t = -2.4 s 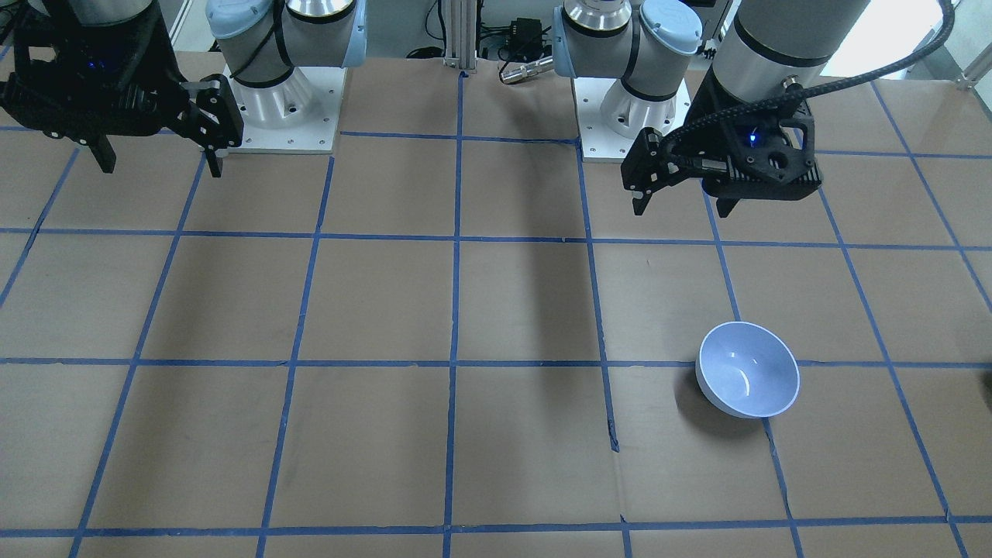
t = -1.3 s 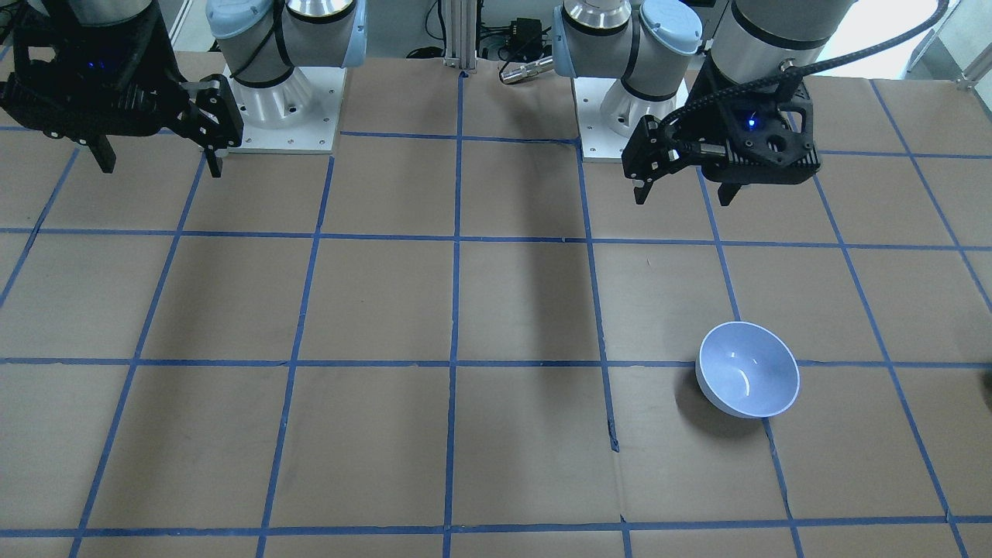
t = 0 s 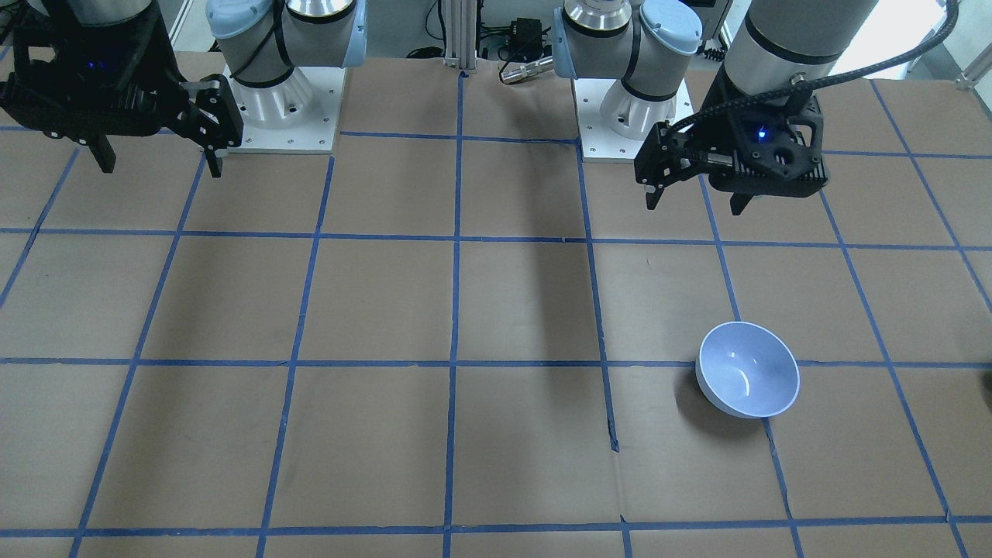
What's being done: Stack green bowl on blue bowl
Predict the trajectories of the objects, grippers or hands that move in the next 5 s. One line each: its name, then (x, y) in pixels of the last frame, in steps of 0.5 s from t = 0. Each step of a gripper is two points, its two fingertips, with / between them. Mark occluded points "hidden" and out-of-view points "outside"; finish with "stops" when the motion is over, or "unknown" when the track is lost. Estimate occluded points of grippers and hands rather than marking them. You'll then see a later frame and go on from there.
robot's left gripper: (729, 210)/(652, 205) (801, 221)/(722, 205) (889, 226)/(810, 201) (975, 220)/(903, 185) outside/(954, 197) outside outside outside outside outside outside

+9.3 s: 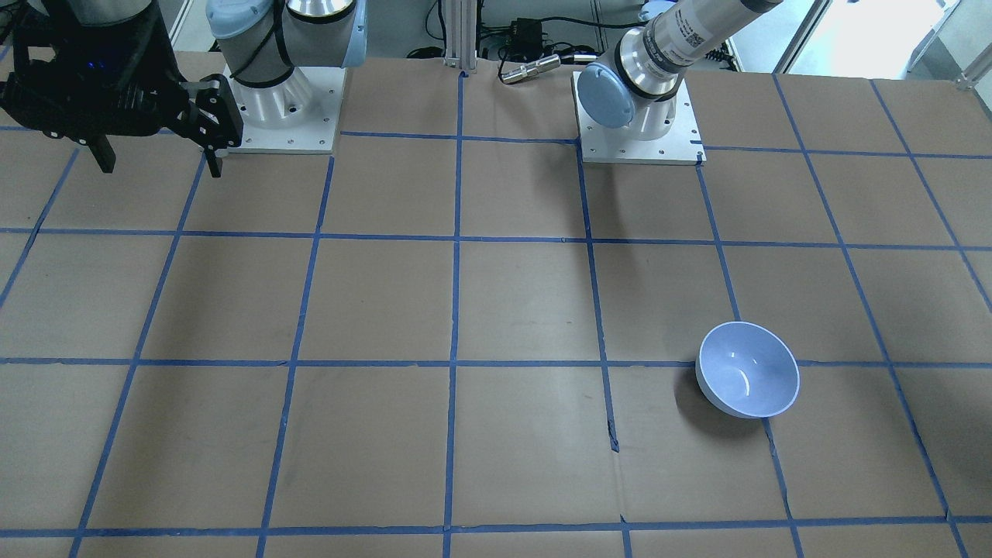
green bowl: hidden hidden hidden (852, 362) (817, 357) (783, 352) (763, 357) (753, 365) stops
robot's left gripper: outside outside (880, 344)/(876, 341) (790, 319)/(786, 316) (743, 318)/(739, 316) (725, 323)/(721, 321) (723, 324)/(715, 320) (741, 323)/(697, 297) (759, 288)/(692, 267) (724, 218)/(650, 211) (703, 191)/(629, 187)

